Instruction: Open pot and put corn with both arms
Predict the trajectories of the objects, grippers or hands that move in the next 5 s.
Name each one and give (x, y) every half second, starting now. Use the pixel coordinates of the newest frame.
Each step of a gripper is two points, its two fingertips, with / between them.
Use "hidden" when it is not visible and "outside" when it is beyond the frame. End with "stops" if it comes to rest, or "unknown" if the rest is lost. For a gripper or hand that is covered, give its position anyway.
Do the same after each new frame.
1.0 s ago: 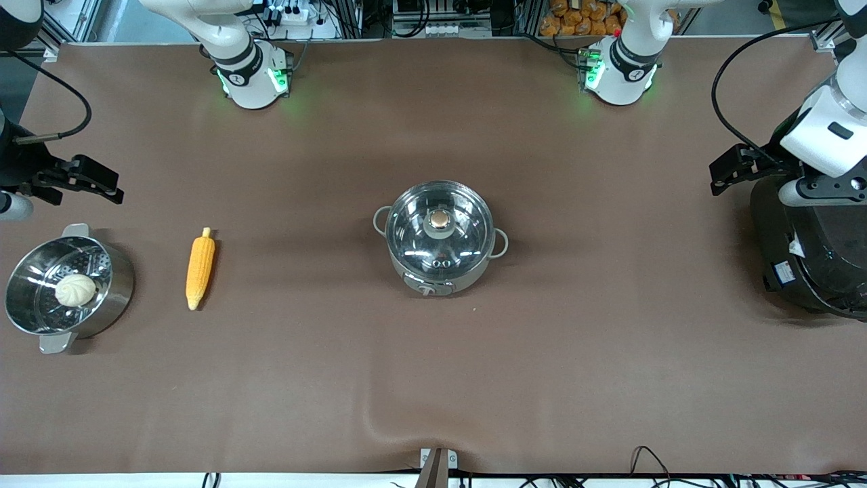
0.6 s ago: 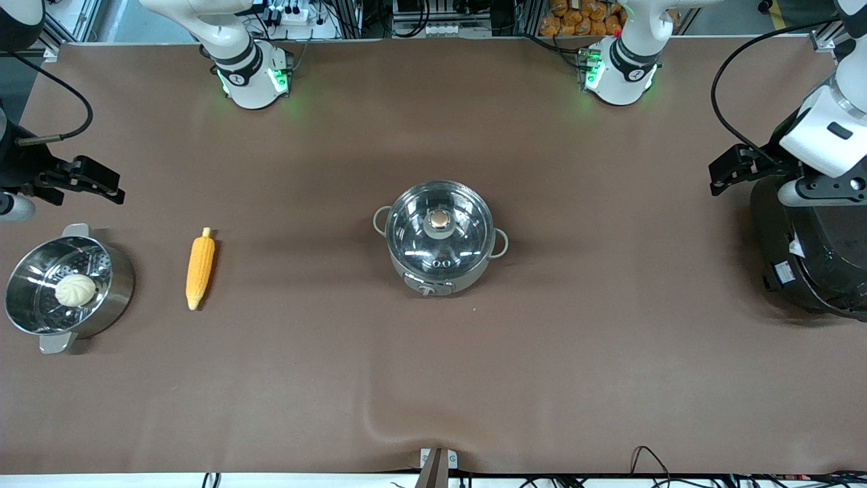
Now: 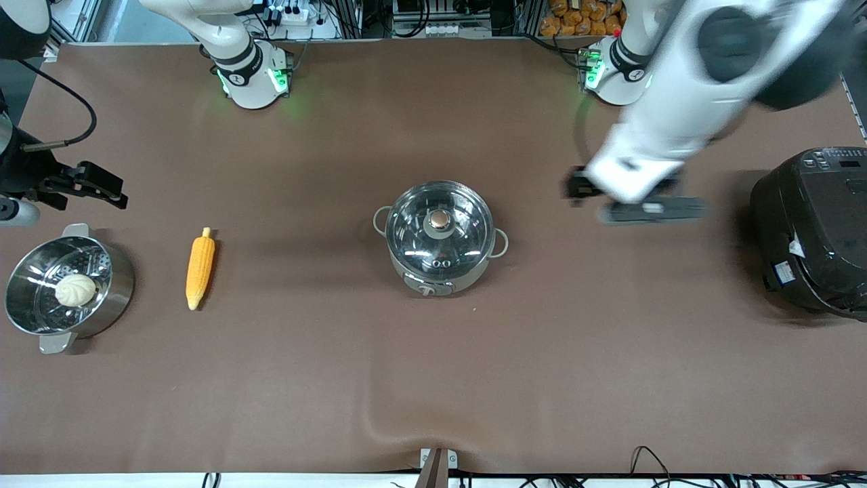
yellow corn cob: (199, 270) (199, 270) (199, 270) (199, 270) (199, 270) (199, 270) (201, 270) (220, 266) (292, 252) (364, 238) (424, 230)
glass lid with knob: (439, 228) (439, 228) (439, 228) (439, 228) (439, 228) (439, 228) (458, 230) (489, 234) (545, 246) (602, 258) (640, 263)
robot's left gripper: (574, 203)/(626, 200) (448, 215)/(493, 209) (425, 221)/(466, 215) (424, 220)/(458, 215) (426, 223)/(456, 218) (428, 223)/(449, 220) (429, 223)/(450, 219) (480, 224)/(503, 218) (602, 255)/(628, 253) (663, 273)/(686, 274) (636, 257)/(656, 259)
robot's right gripper: (68, 204)/(123, 203) (103, 239)/(152, 238) (135, 262)/(178, 262) (160, 274)/(199, 272) (174, 278)/(210, 272) (175, 266)/(209, 261) (188, 266)/(216, 263) (194, 270)/(209, 268) (219, 269)/(235, 267) (329, 242)/(346, 241) (429, 213)/(444, 213)

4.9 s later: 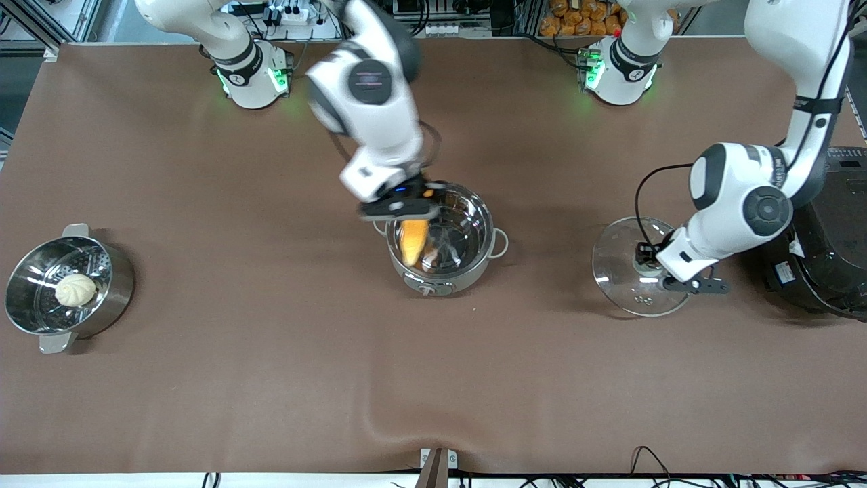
yellow corn cob: (415, 228) (446, 236) stops
robot's left gripper: (642, 262)/(662, 263) (632, 253)/(651, 254) (627, 253)/(649, 254) (633, 261)/(671, 263) (676, 250)/(723, 250) (706, 223)/(759, 223) (725, 198)/(782, 195) (718, 190)/(775, 188) (727, 181)/(784, 177) (726, 179)/(783, 175) (724, 175)/(781, 171)
robot's right gripper: (406, 214)/(422, 213) (447, 225)/(461, 226) (421, 233)/(459, 237) (346, 216)/(394, 224) (200, 205)/(254, 209) (46, 186)/(103, 191) (5, 158)/(63, 160) (42, 173)/(95, 173) stops

